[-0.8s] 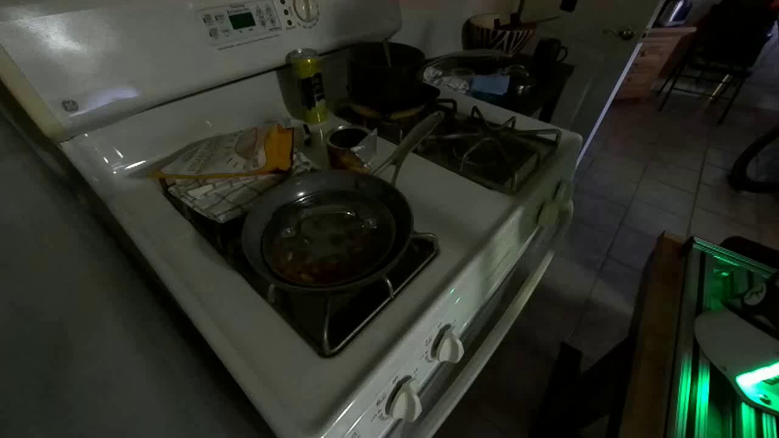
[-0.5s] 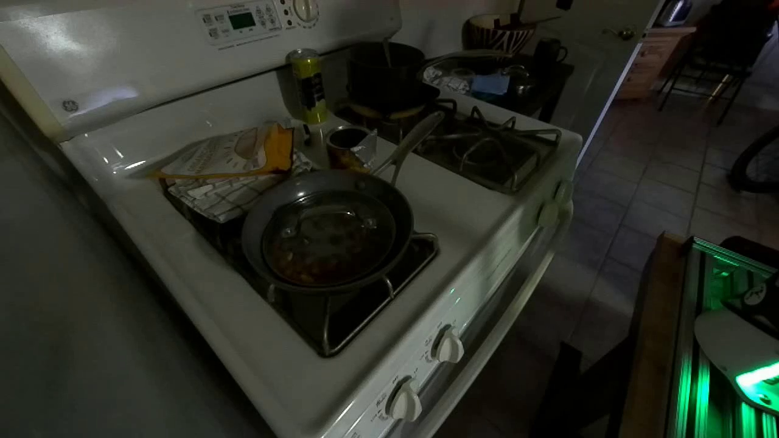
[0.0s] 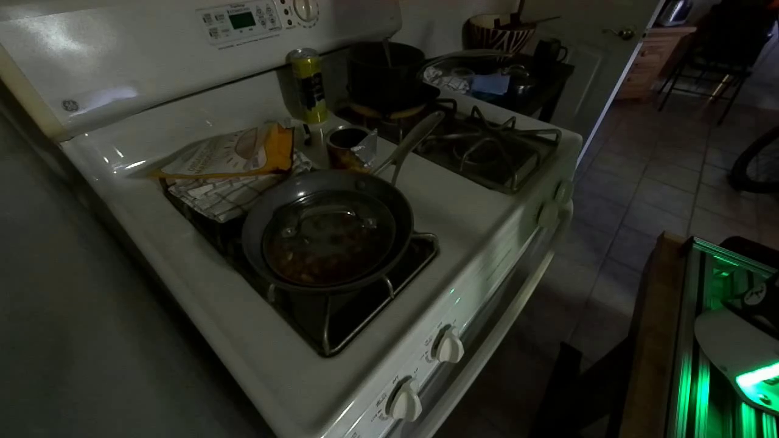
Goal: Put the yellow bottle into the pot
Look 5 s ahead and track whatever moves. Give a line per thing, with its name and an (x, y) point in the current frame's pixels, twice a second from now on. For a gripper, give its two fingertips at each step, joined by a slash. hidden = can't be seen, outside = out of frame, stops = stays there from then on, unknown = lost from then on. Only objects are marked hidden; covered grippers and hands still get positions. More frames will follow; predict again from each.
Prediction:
black robot gripper: outside outside outside outside (301, 10)/(343, 16) (298, 13)/(339, 16) (295, 37)/(334, 34) (295, 57)/(331, 48) (294, 63)/(329, 52) (290, 64)/(326, 54) (292, 67)/(322, 57)

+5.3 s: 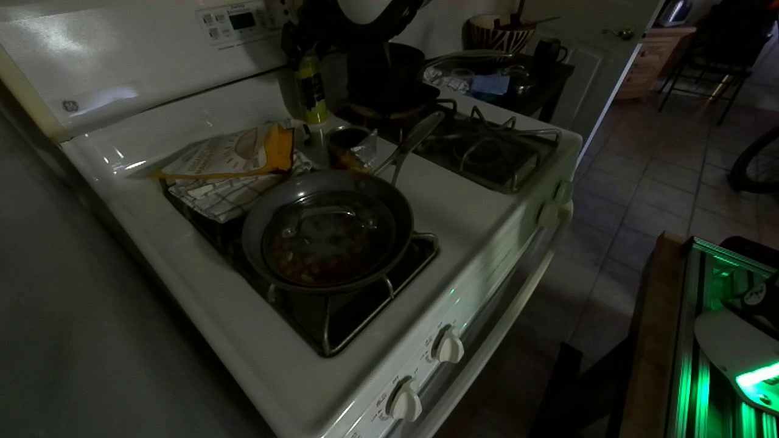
yellow bottle: (309, 86) (308, 66) (322, 31) (391, 2) (394, 10) (398, 18) (400, 27) (400, 39) (400, 46) stops
black robot gripper: (293, 69)/(320, 58) (291, 42)/(319, 33) (296, 8)/(325, 1) outside outside outside outside (391, 13)/(411, 16) (389, 16)/(411, 16) (386, 22)/(411, 17) (383, 27)/(411, 17)

